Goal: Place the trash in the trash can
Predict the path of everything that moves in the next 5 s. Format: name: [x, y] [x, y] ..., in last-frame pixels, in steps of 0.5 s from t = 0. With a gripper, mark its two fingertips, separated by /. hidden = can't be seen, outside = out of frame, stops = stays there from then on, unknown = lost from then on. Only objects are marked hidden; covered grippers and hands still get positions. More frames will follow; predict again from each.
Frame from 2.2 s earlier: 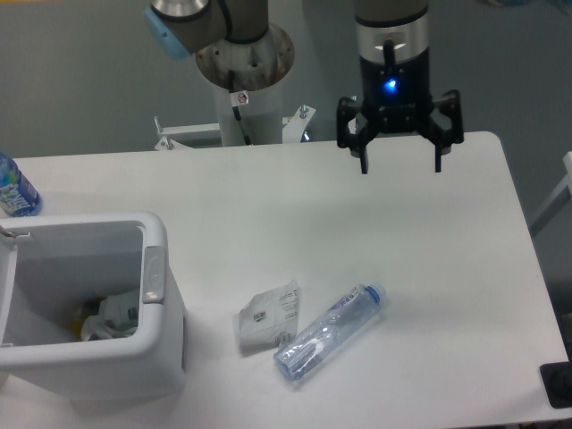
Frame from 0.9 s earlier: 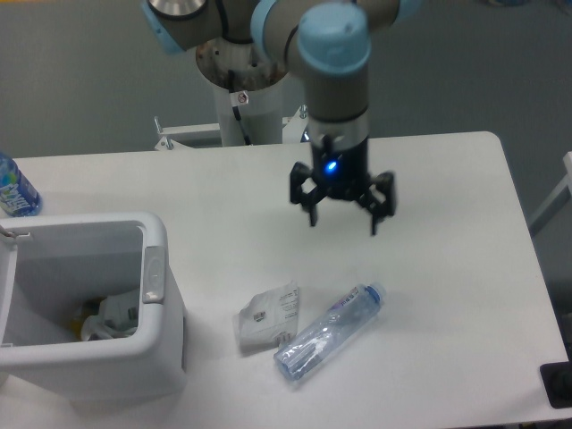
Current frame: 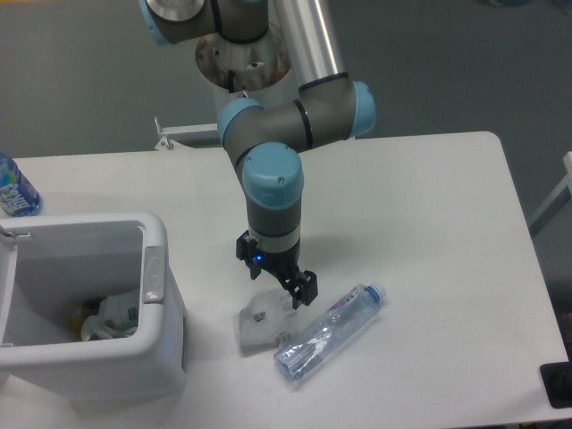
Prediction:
white plastic wrapper: [268, 319] [268, 319] [269, 325] [262, 312] [265, 278] [221, 256] [133, 265] [102, 294] [113, 322] stops
gripper: [296, 303]/[257, 276] [285, 312]/[250, 290] [265, 306]/[265, 306] [258, 291]/[258, 291] [280, 242]/[280, 242] [241, 209]/[241, 209] [135, 210]/[135, 210] [125, 254]/[68, 226] [188, 256]/[113, 227] [348, 243]/[274, 242] [366, 272]/[307, 258]

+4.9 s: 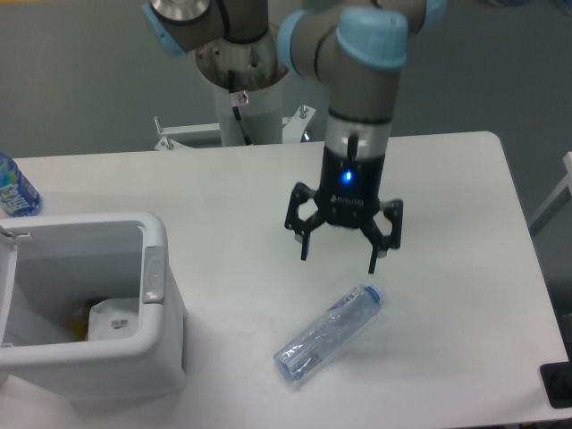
clear plastic bottle: [329, 333] [329, 333] [329, 333] [329, 333] [328, 332] [326, 328] [338, 330] [380, 344] [316, 337] [198, 326] [104, 320]
gripper: [365, 268]/[305, 255] [370, 306]/[321, 284] [355, 339]/[310, 315] [340, 348]/[298, 323] [334, 355]/[293, 330] [331, 350]/[305, 336] [335, 350]/[308, 336] [396, 356]/[356, 350] [403, 333]/[355, 341] [266, 323]/[212, 328] [111, 344]/[55, 340]

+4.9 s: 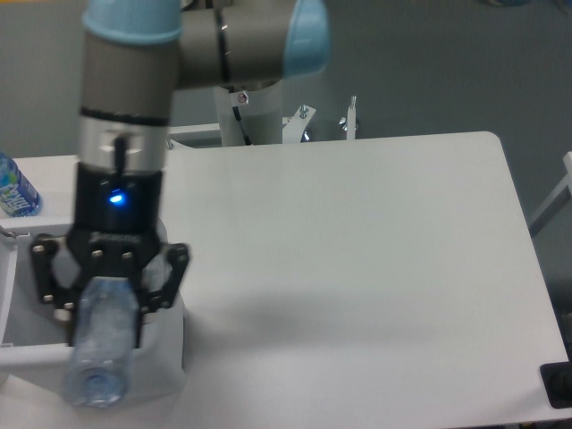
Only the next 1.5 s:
clear plastic bottle: [106, 318] [95, 324] [79, 325] [70, 325]
gripper: [141, 338]/[85, 336] [108, 328]/[21, 318] [242, 313]/[151, 314] [368, 258]/[291, 265]

